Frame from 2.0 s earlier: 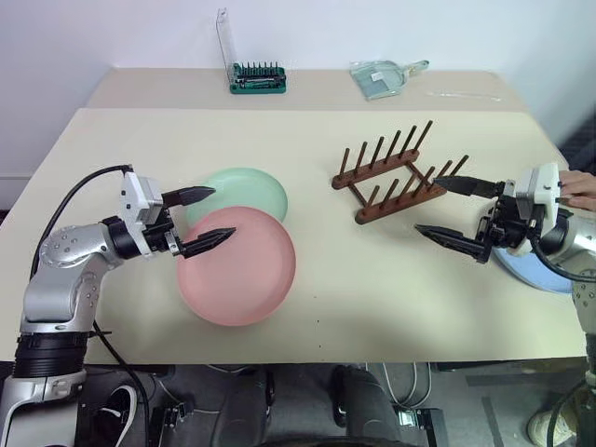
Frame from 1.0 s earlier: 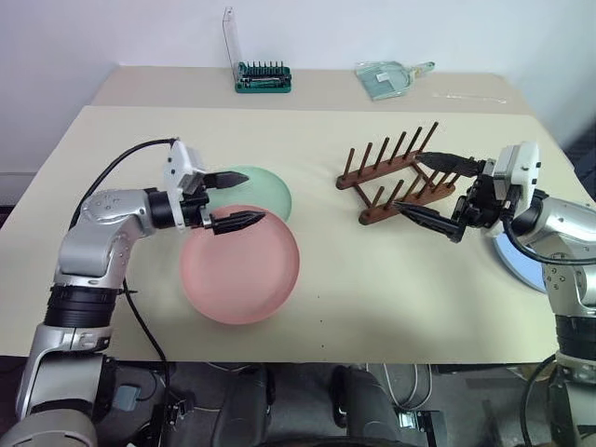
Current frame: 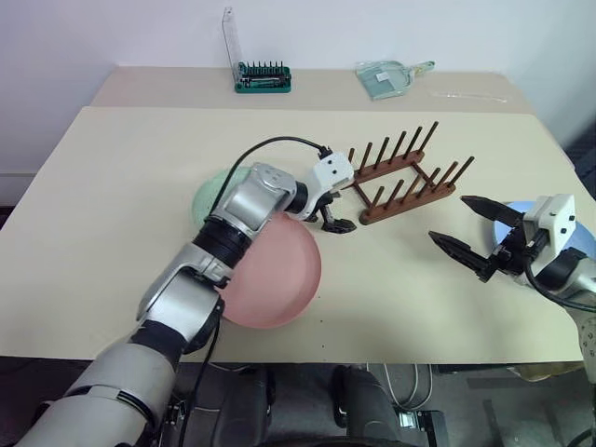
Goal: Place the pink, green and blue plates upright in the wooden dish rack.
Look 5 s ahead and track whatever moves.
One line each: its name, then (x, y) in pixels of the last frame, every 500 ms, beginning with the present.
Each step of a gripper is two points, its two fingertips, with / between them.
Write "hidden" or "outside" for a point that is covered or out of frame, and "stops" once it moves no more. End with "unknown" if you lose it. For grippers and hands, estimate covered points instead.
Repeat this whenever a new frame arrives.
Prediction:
pink plate: (262, 269) (267, 271) (273, 273) (276, 275) (266, 290) (265, 291) (264, 294) (263, 296) (262, 299) (263, 302) (265, 305)
wooden dish rack: (401, 177) (401, 177) (401, 177) (401, 173) (403, 196) (411, 200) stops
left gripper: (341, 193)/(357, 227) (349, 197)/(366, 230) (358, 201)/(375, 232) (363, 212)/(369, 220) (350, 225)/(354, 234) (355, 215)/(363, 246) (317, 197)/(330, 232) (271, 179)/(288, 212) (255, 158)/(273, 185) (313, 188)/(324, 206) (371, 218)/(376, 227)
right gripper: (460, 197)/(428, 232) (459, 198)/(427, 232) (458, 198)/(425, 233) (458, 198)/(424, 233) (458, 194)/(424, 230) (458, 191)/(424, 226) (456, 189)/(423, 225) (454, 187)/(422, 224) (453, 186)/(424, 222) (454, 199)/(436, 222) (455, 213)/(448, 222)

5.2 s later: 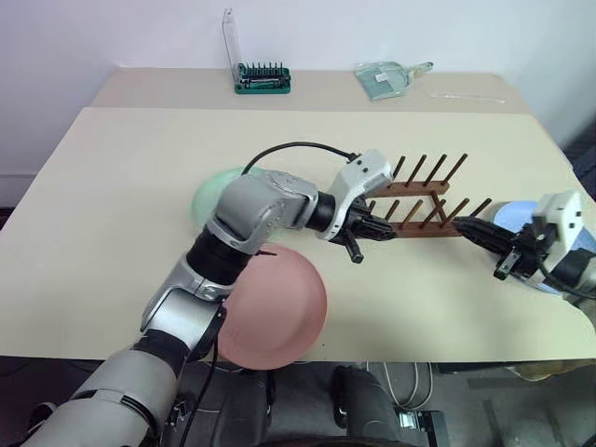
pink plate: (265, 306) (265, 306) (265, 306) (265, 306) (265, 306) (265, 306) (265, 306) (265, 306) (266, 309) (268, 314) (270, 319)
wooden dish rack: (411, 200) (411, 199) (411, 196) (411, 188) (412, 183) (412, 182) (412, 181) stops
left gripper: (394, 230)/(397, 236) (387, 233)/(391, 238) (384, 234)/(388, 238) (374, 222)/(378, 226) (359, 205)/(366, 212) (310, 154)/(325, 173) (257, 127)/(274, 161) (208, 205)/(218, 240) (183, 261)/(190, 291) (196, 283)/(203, 299) (209, 304)/(215, 307)
right gripper: (455, 218)/(453, 223) (436, 232)/(433, 236) (424, 230)/(420, 234) (419, 223)/(415, 227) (418, 215)/(413, 221) (427, 195)/(415, 211) (432, 184)/(413, 212) (424, 184)/(406, 215) (419, 185)/(402, 216) stops

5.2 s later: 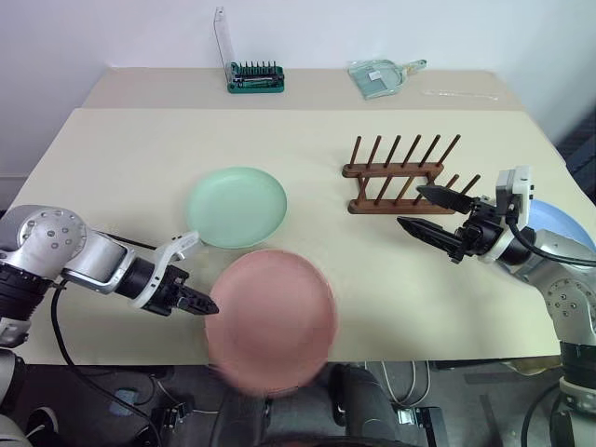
pink plate: (271, 321) (299, 224) (330, 105) (354, 32) (390, 36) (426, 41) (496, 46) (529, 62) (503, 86) (498, 115) (485, 145)
left gripper: (214, 313)/(220, 310) (245, 241)/(250, 240) (280, 150)/(286, 150) (305, 93)/(311, 94) (328, 93)/(334, 94) (351, 93)/(358, 94) (323, 98)/(347, 107) (299, 105)/(334, 122) (302, 111)/(336, 126) stops
right gripper: (416, 188)/(397, 218) (413, 155)/(388, 194) (409, 113)/(376, 164) (392, 100)/(367, 150) (385, 108)/(371, 139) (377, 115)/(375, 128) (484, 53)/(482, 62) (557, 16)/(553, 27) (534, 42)/(531, 49) (534, 73)/(530, 80) (522, 103)/(520, 111)

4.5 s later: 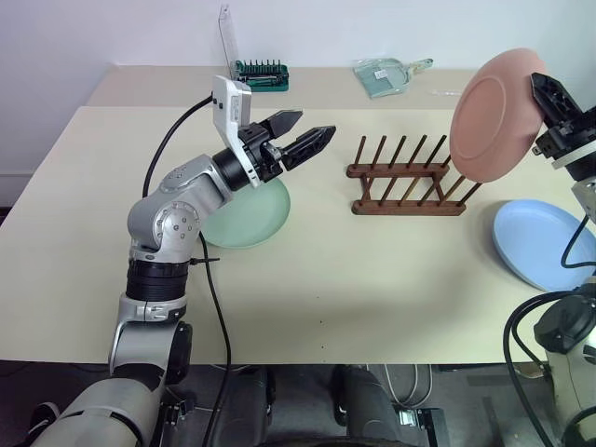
pink plate: (498, 115) (485, 145) stops
green plate: (241, 207) (241, 207) (241, 207) (241, 207) (241, 207) (241, 207) (246, 209) (274, 73) (314, 28) (348, 28) (371, 34)
left gripper: (304, 112)/(336, 127) (304, 112)/(336, 128) (304, 113)/(337, 129) (225, 136)/(243, 138) (188, 182)/(199, 180) (195, 209)/(202, 207) (201, 209)/(206, 207) (226, 107)/(232, 108) (253, 66)/(259, 67) (277, 60)/(283, 61) (293, 61)/(300, 62)
right gripper: (534, 73)/(530, 80) (522, 103)/(520, 111) (562, 78)/(548, 103) (525, 50)/(503, 55) (498, 49)/(473, 45) (494, 55)/(471, 53) (488, 58)/(468, 55) (390, 43)/(353, 103) (350, 60)/(326, 124) (342, 76)/(328, 133) (341, 109)/(344, 122)

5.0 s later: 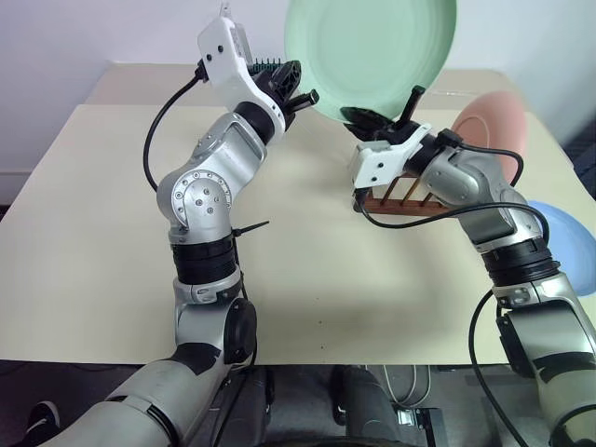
pink plate: (484, 150) (484, 150) (484, 150) (482, 150) (478, 149) (477, 149) (479, 149) (495, 153) (500, 154) stops
green plate: (371, 34) (385, 36) (445, 11) (469, 43) (471, 78) (464, 115) (441, 142) (434, 147) stops
left gripper: (293, 61)/(300, 62) (313, 57)/(323, 55) (247, 31)/(285, 33) (250, 75)/(287, 97) (271, 129)/(292, 167) (274, 144)/(291, 187) (273, 145)/(291, 187) (273, 144)/(291, 186) (288, 156)/(303, 200) (307, 170)/(317, 217) (305, 178)/(314, 224)
right gripper: (341, 109)/(344, 122) (348, 104)/(350, 115) (431, 26)/(426, 29) (487, 11)/(481, 14) (502, 35)/(498, 43) (494, 74)/(492, 81) (475, 91)/(472, 99) (473, 72)/(465, 93) (505, 139)/(487, 162) (543, 230)/(514, 251) (532, 261)/(506, 277)

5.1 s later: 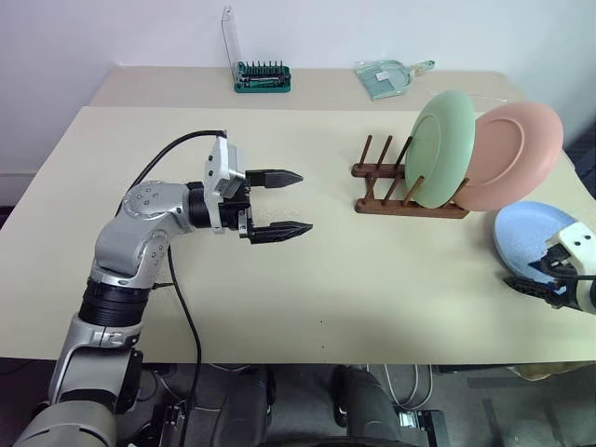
blue plate: (547, 248) (565, 229) (573, 24) (475, 21) (422, 87) (419, 99) (406, 129) (398, 151) (394, 146) (389, 145) (385, 144)
left gripper: (304, 179)/(313, 225) (300, 185)/(307, 234) (301, 179)/(309, 226) (283, 169)/(296, 216) (268, 168)/(282, 213) (268, 168)/(282, 212) (269, 168)/(283, 213) (269, 168)/(284, 213) (270, 168)/(284, 213) (290, 171)/(303, 217) (296, 172)/(307, 219)
right gripper: (528, 264)/(503, 279) (538, 242)/(532, 248) outside (533, 14)/(528, 16) (451, 75)/(448, 82) (438, 90)/(436, 97) (423, 110)/(421, 115) (414, 120)/(410, 126) (426, 110)/(413, 116) outside (592, 129)/(585, 140)

